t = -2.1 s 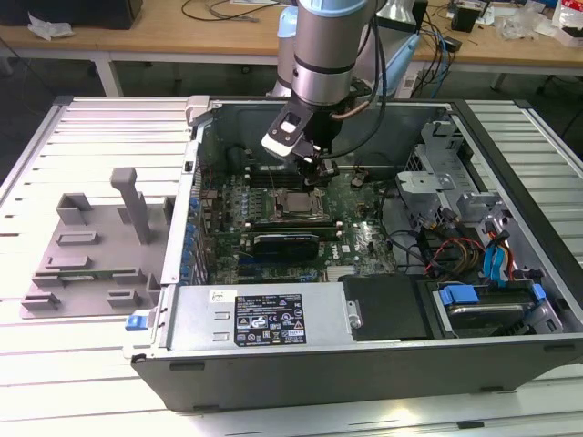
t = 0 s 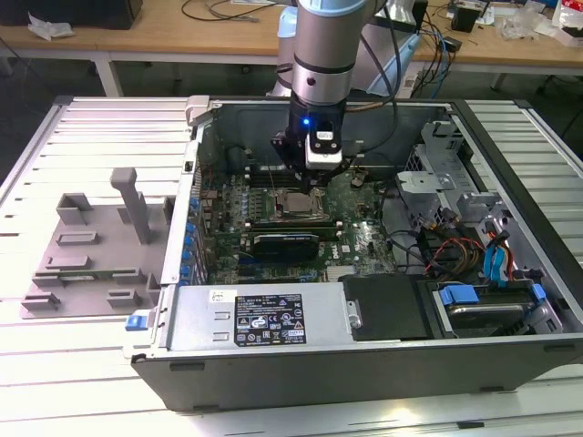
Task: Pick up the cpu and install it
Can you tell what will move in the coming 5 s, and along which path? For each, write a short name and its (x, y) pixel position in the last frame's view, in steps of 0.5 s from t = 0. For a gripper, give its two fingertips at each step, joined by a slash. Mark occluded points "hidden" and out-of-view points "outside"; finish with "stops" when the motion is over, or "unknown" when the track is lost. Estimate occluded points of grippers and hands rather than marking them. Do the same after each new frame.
gripper: (306, 192)/(306, 192) (306, 192)/(306, 192) (306, 192)/(306, 192) (307, 193)/(306, 193) (307, 193)/(306, 193) (307, 194)/(307, 194) (304, 195)/(304, 195) (297, 197)/(297, 197) (290, 198)/(289, 199) (285, 201)/(285, 201) (281, 203)/(281, 203)

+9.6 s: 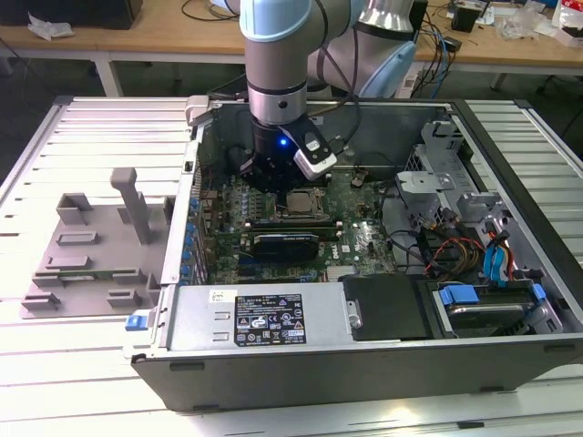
gripper: (282, 205)/(282, 205) (282, 205)/(282, 205) (282, 200)/(282, 200) (287, 198)/(286, 198) (300, 197)/(300, 197) (301, 193)/(301, 193) (302, 187)/(301, 187) (302, 187)/(301, 187) (302, 187)/(301, 187) (302, 186)/(301, 186) (302, 180)/(302, 180)

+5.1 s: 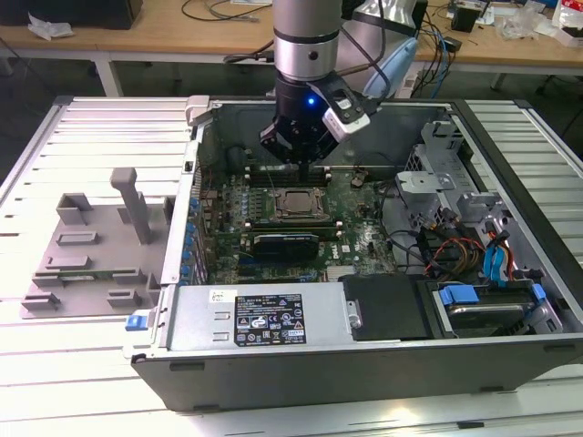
thin metal CPU socket lever: (271, 178) (271, 178) (271, 178) (271, 178) (271, 178) (271, 178) (271, 178) (271, 178) (276, 178) (287, 179) (293, 180)
gripper: (302, 180)/(302, 180) (294, 180)/(293, 180) (279, 180)/(279, 180) (267, 180)/(266, 180) (262, 176)/(261, 176) (259, 167)/(258, 168) (256, 161)/(256, 161) (257, 164)/(257, 164) (265, 164)/(264, 164) (276, 164)/(276, 164) (277, 165)/(277, 165)

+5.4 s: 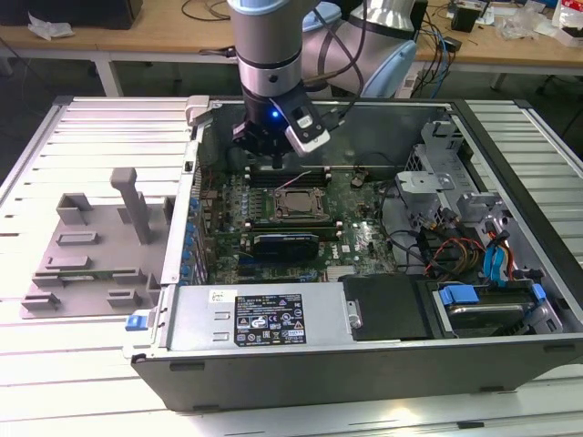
gripper: (278, 167)/(278, 167) (279, 167)/(279, 167) (283, 169)/(283, 169) (290, 170)/(289, 170) (293, 175)/(293, 175) (294, 177)/(294, 177) (295, 179)/(294, 179) stops

